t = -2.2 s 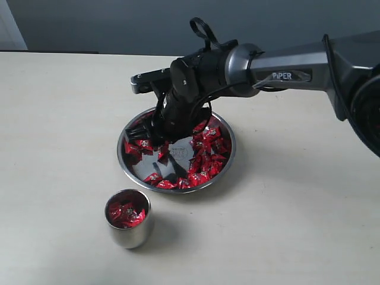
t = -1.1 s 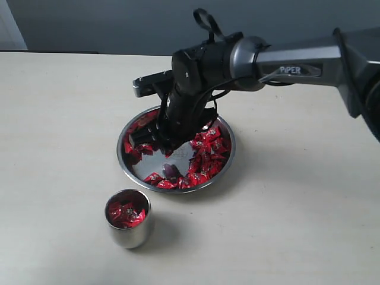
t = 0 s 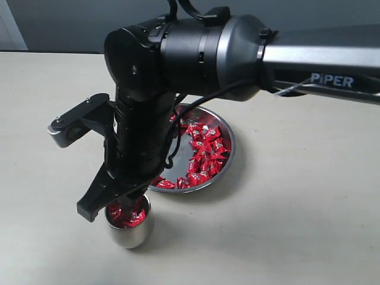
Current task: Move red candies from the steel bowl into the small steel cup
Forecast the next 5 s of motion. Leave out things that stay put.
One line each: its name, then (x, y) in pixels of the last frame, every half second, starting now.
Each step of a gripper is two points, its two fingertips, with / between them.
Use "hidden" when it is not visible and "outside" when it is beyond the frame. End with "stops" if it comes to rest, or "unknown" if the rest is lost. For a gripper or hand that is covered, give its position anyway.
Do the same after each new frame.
steel bowl: (176, 150) (176, 150) (176, 150) (176, 150) (176, 150) (176, 149) (176, 149) (176, 138) stops
red wrapped candy: (129, 206) (131, 209) (132, 211) stops
red wrapped candy: (195, 164) (195, 164) (195, 164) (196, 164) (197, 164) (197, 164) (194, 168) (186, 160) stops
red wrapped candy: (183, 183) (183, 183) (183, 183) (184, 183) (185, 183) (185, 183) (184, 182) (166, 170) stops
red wrapped candy: (153, 178) (153, 178) (153, 178) (153, 178) (154, 178) (154, 178) (152, 176) (142, 156) stops
robot's right gripper: (119, 214)/(129, 204) (113, 221)/(136, 194) (159, 154)/(182, 140) (166, 177)/(188, 166) (175, 178)/(196, 167) (179, 173)/(199, 160) (191, 169)/(195, 165) (186, 160)/(186, 160) (186, 163)/(186, 163) (188, 168)/(188, 168) (182, 154)/(182, 154)

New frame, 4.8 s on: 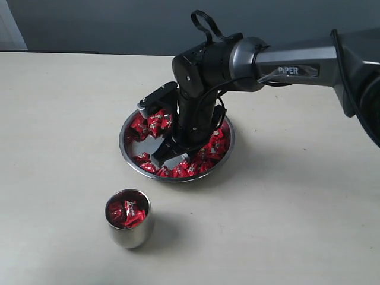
red wrapped candy: (186, 164) (188, 162) (187, 162) (184, 157) (168, 148) (132, 174) (129, 190) (126, 206) (125, 211) stops
robot's right gripper: (184, 162)/(184, 162) (181, 151)/(181, 151) (178, 172)/(191, 159) (183, 162)/(183, 161) (175, 139)/(175, 139) (117, 190)/(117, 190) (115, 203)/(118, 199) (159, 149)/(173, 136) (174, 144)/(188, 135) (160, 156)/(174, 147) (158, 160)/(172, 152)

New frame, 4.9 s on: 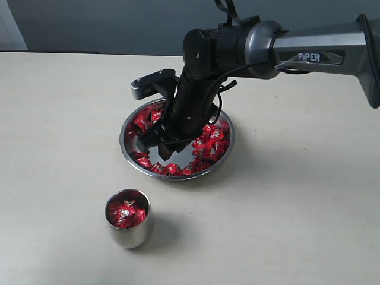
red wrapped candy: (160, 169) (160, 169) (163, 170) (165, 158) (159, 134) (123, 180) (125, 209) (132, 220) stops
robot's right gripper: (158, 160)/(172, 152) (162, 173)/(176, 165) (163, 175)/(174, 169) (166, 166)/(166, 166) (159, 129)/(159, 129) (112, 186)/(112, 186) (120, 207)/(120, 207) (116, 213)/(129, 198) (146, 167)/(158, 153) (155, 144)/(168, 135) (147, 163)/(165, 152)

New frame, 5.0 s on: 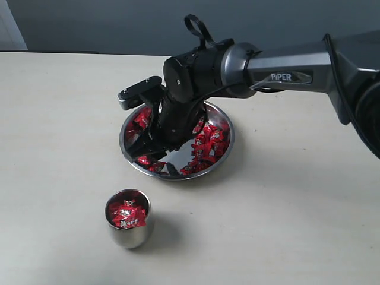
red wrapped candy: (141, 152) (141, 152) (140, 152) (138, 144) (142, 119) (132, 166) (123, 198) (122, 202) (122, 206) stops
robot's right gripper: (147, 163)/(165, 152) (129, 142)/(149, 134) (132, 154)/(150, 147) (139, 145)/(140, 145) (141, 125)/(142, 124) (128, 173)/(128, 173) (117, 198)/(118, 198) (110, 200)/(110, 200) (111, 212)/(117, 205) (109, 214)/(119, 203) (118, 203)/(128, 192)

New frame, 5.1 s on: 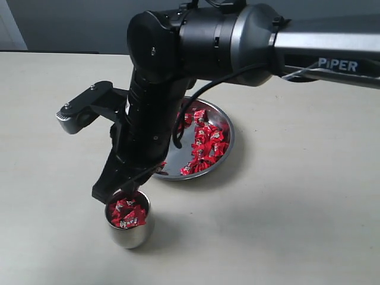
robot's right gripper: (120, 199)/(130, 188) (131, 142)/(141, 132) (160, 116)/(170, 111) (179, 113)/(198, 107) (192, 109)/(211, 105) (193, 109)/(212, 105) (192, 100)/(212, 96) (185, 112)/(205, 108) (183, 118)/(203, 114) (186, 125)/(202, 122) (194, 123)/(195, 123)

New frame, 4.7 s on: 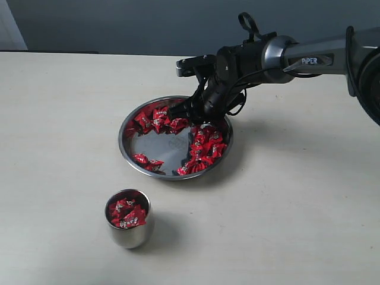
robot's right gripper: (189, 125)/(200, 122) (194, 123)/(194, 123) (191, 92)/(191, 92) (181, 122)/(198, 117) (182, 125)/(197, 120) (189, 123)/(189, 123) (186, 104)/(186, 104) (179, 115)/(195, 111) (181, 125)/(196, 120) (185, 123)/(192, 122) (183, 113)/(190, 111)

